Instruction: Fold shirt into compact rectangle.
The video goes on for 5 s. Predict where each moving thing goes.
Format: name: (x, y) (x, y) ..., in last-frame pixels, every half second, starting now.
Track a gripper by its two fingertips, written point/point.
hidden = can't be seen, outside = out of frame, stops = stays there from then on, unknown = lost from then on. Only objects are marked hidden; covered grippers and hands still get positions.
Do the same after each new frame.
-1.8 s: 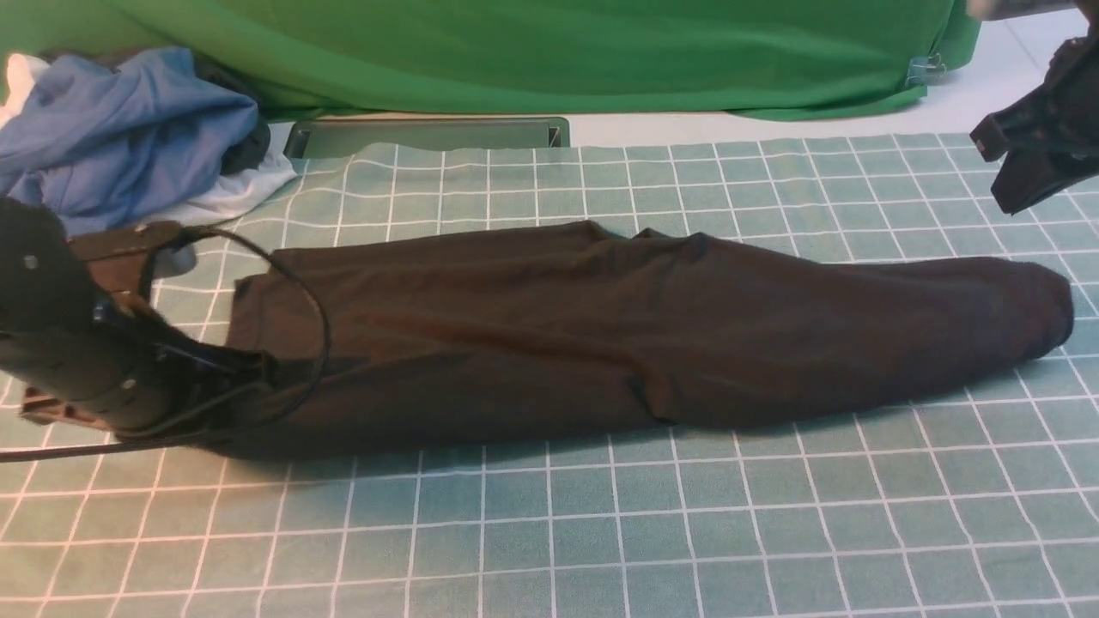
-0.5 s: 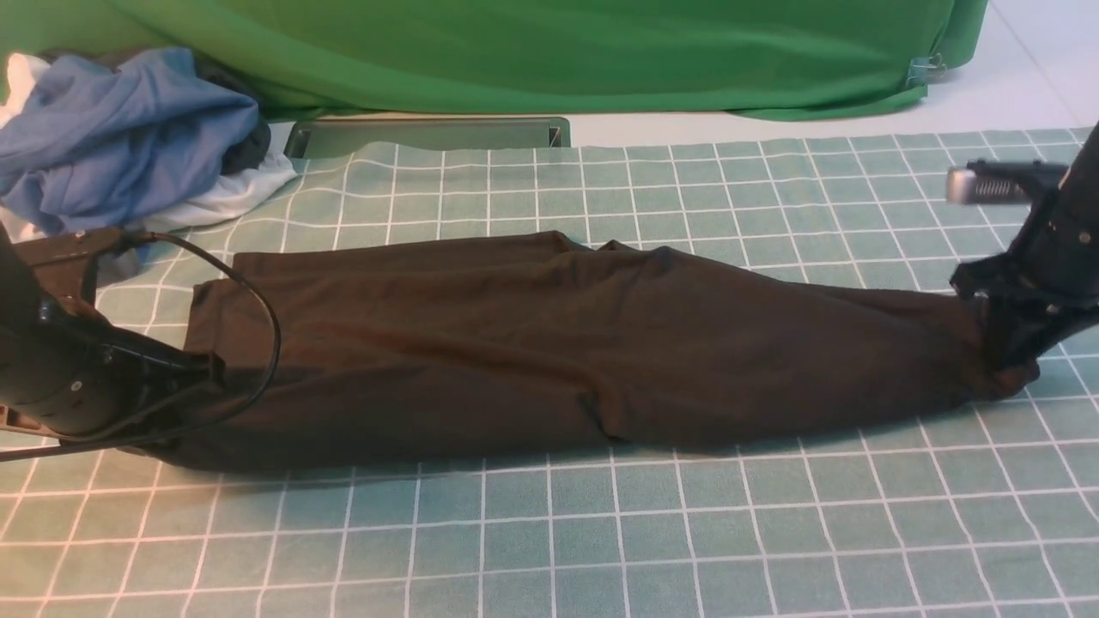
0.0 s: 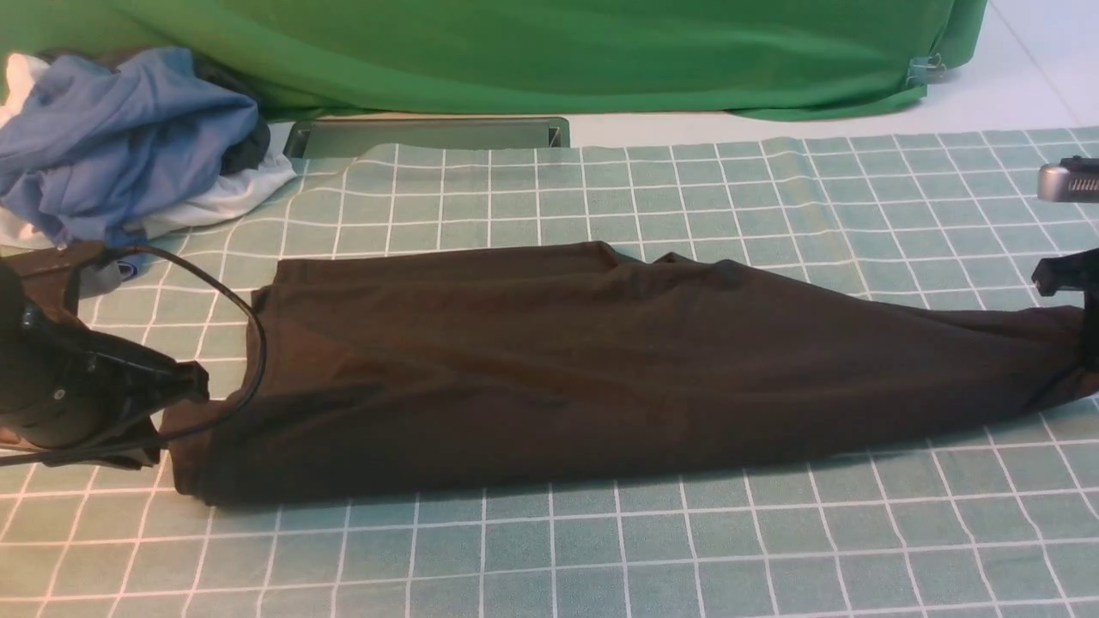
robot's left gripper: (141, 450)/(144, 449) (118, 342)/(148, 334) (212, 277)/(256, 268) (233, 284)/(270, 280) (254, 301)/(269, 299) (259, 242)/(261, 241) (260, 230)/(261, 230) (237, 268)/(286, 257) (275, 295)/(285, 293) (260, 216)/(262, 215) (270, 248)/(274, 248)
robot's right gripper: (1091, 366)/outside (1045, 333)/outside (1018, 227)/(1097, 219) (1012, 224)/(1091, 215) (1010, 219)/(1089, 210) (1010, 219)/(1089, 209) (958, 208)/(1032, 203) (907, 203)/(976, 192) (905, 203)/(975, 192) (904, 200)/(973, 190) (892, 172)/(959, 157)

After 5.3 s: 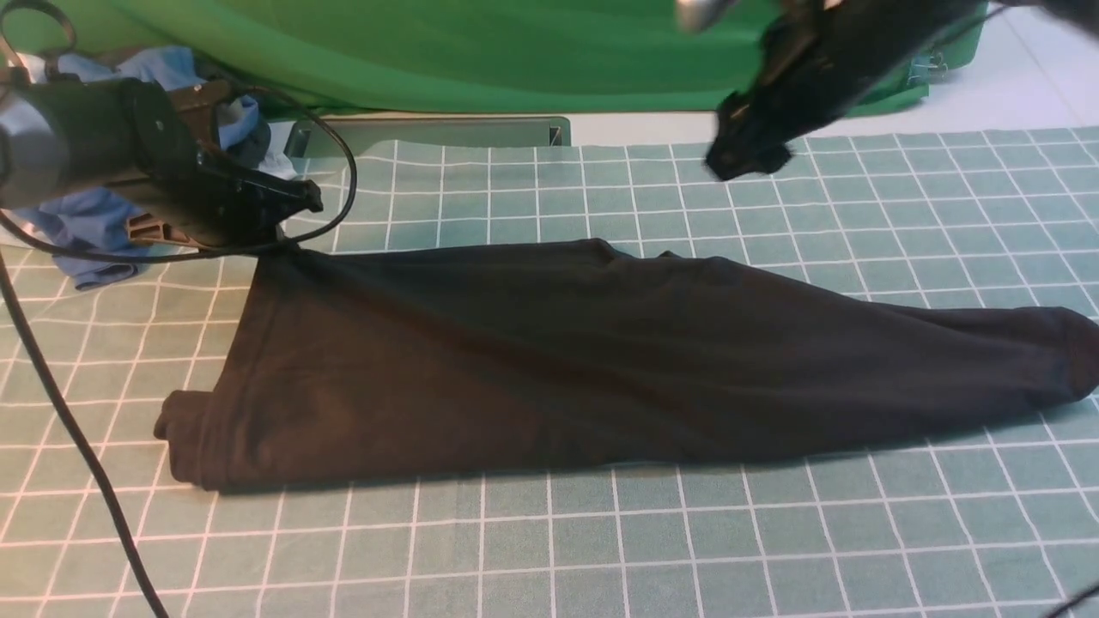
robot's left gripper: (268, 245)/(276, 243) (271, 258)/(281, 256) (278, 279)/(288, 277) (282, 281)/(284, 281) (284, 280)/(286, 279) (284, 281)/(286, 281) (284, 280)/(286, 280) (234, 238)/(270, 230) (197, 164)/(199, 163) (236, 398)/(238, 398) (242, 413)/(244, 413)
robot's right gripper: (726, 161)/(774, 125) (624, 266)/(651, 220) (626, 269)/(640, 240) (629, 220)/(631, 216) (608, 289)/(624, 247) (624, 260)/(626, 256) (613, 225)/(616, 218) (664, 178)/(689, 134) (984, 121)/(989, 120) (1039, 295)/outside (987, 382)/(1062, 388)

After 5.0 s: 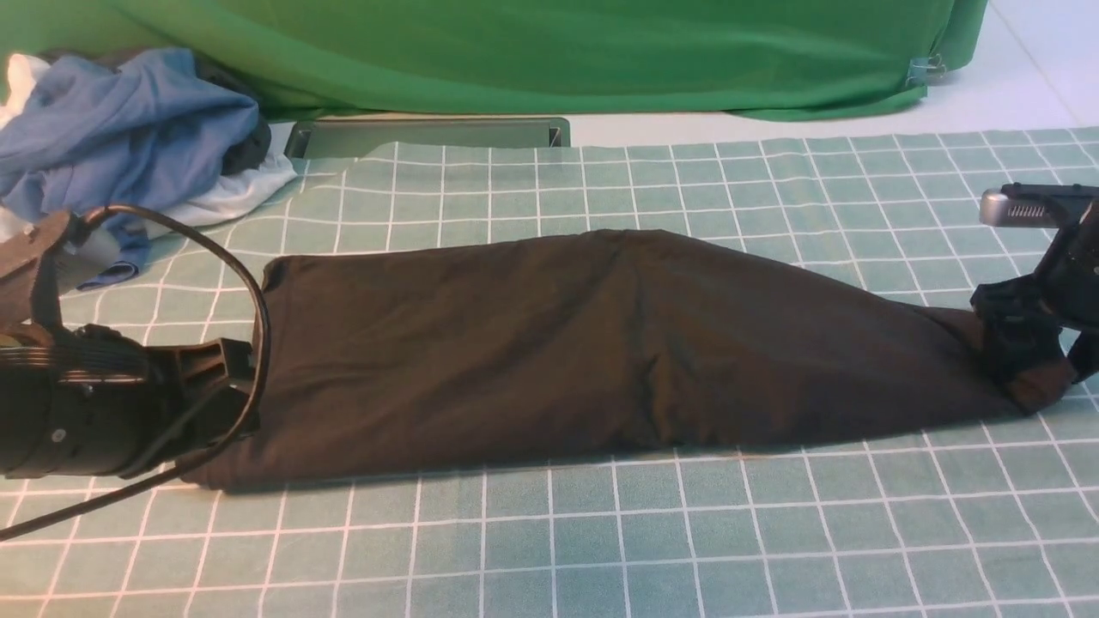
dark brown shirt: (587, 355) (603, 345) (619, 336) (596, 336) (525, 362) (519, 367) stops
robot's left gripper: (240, 411)/(242, 411) (247, 424)/(249, 423) (158, 419)/(160, 418) (133, 416)/(135, 415) (145, 429)/(147, 428) (145, 429)/(147, 428) (138, 427)/(140, 426) (224, 417)/(225, 416) (241, 308)/(242, 306) (387, 269)/(389, 268) (360, 395)/(362, 394)
robot's right gripper: (986, 382)/(1068, 388) (1069, 362)/(1076, 362) outside (691, 52)/(698, 51) (395, 230)/(403, 228) (309, 322)/(356, 316) (476, 194)/(496, 185) (595, 383)/(598, 381) (612, 379)/(615, 377) (806, 90)/(810, 89) (933, 80)/(937, 79)

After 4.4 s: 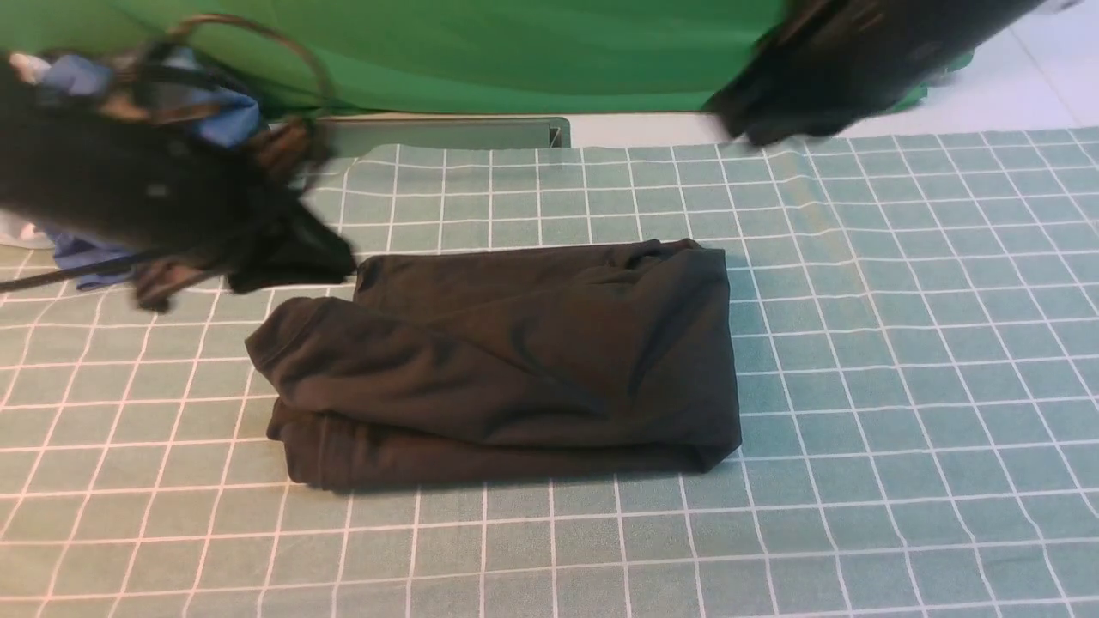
robot's left gripper: (333, 261)/(334, 260) (373, 376)/(375, 375) (333, 447)/(335, 446) (350, 261)/(351, 260) (304, 430)/(306, 429) (284, 361)/(286, 361) (111, 222)/(114, 221) (20, 453)/(23, 452) outside outside outside
robot's right gripper: (733, 143)/(737, 142) (933, 79)/(938, 78) (926, 62)/(931, 61) (925, 62)/(932, 60) (923, 63)/(933, 60) (928, 62)/(939, 58) outside outside outside outside outside

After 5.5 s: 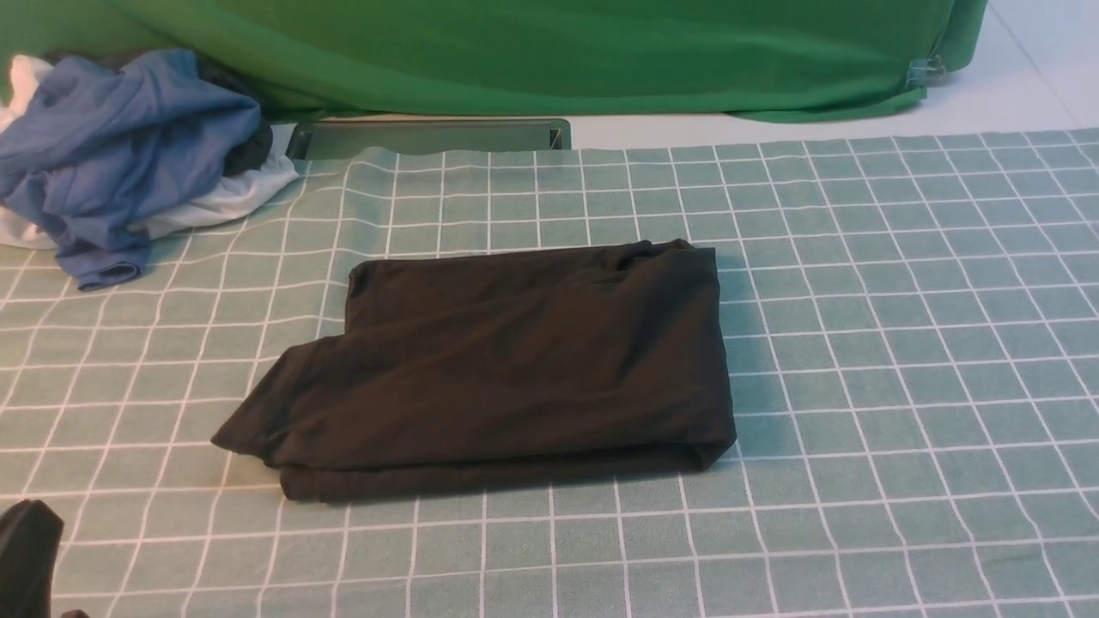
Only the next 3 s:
robot's left gripper: (23, 514)/(25, 513) (37, 532)/(40, 531) stops

